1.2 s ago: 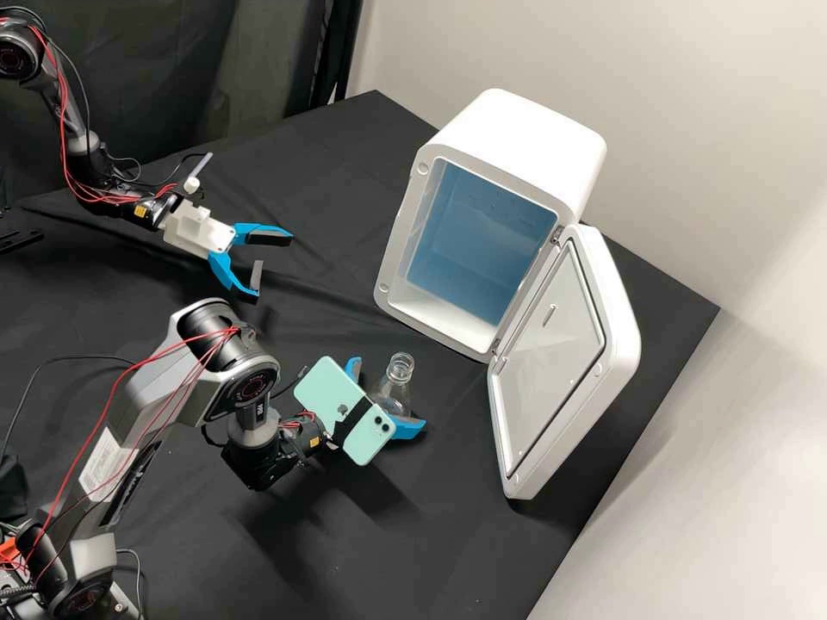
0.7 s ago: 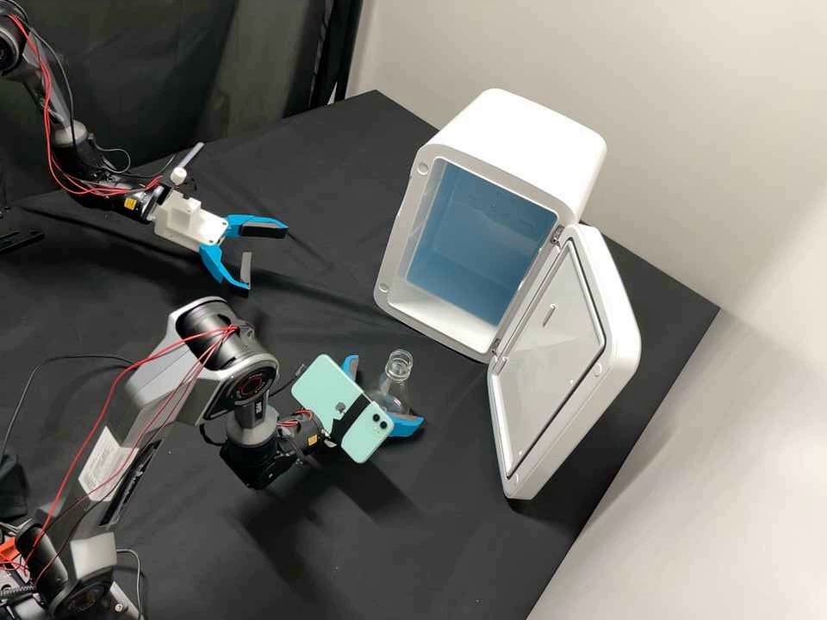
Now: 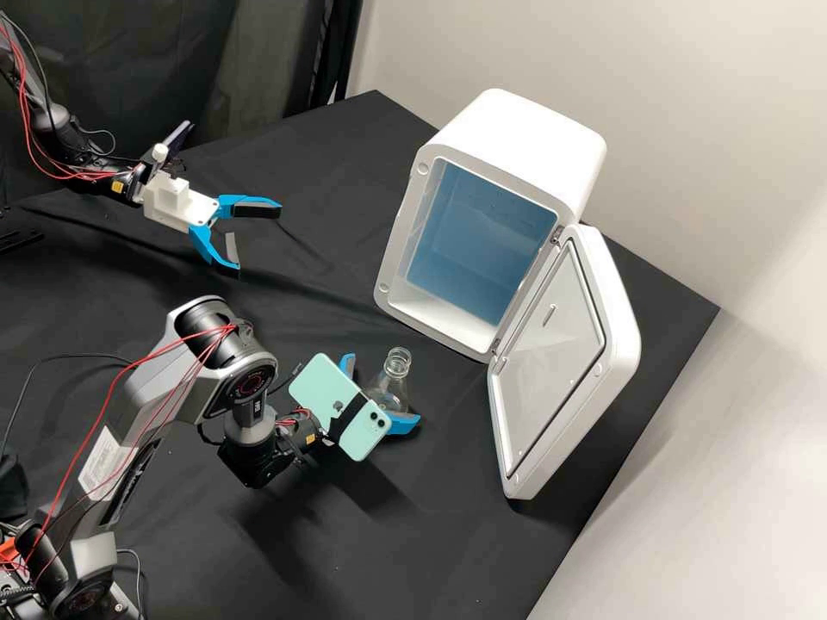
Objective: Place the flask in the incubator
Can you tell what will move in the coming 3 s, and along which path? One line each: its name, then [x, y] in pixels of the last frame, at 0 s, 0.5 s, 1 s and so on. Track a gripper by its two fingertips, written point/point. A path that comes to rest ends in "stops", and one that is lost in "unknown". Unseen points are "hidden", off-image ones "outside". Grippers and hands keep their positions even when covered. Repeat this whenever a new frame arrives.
clear glass flask: [389, 385] [389, 385] [387, 382] [385, 378] [381, 372] [381, 372] [387, 362]
right gripper: [353, 355]/[420, 419] [353, 355]/[420, 419] [356, 352]/[419, 411] [362, 352]/[416, 403] [370, 356]/[411, 396] [372, 356]/[411, 394] [379, 348]/[418, 383]

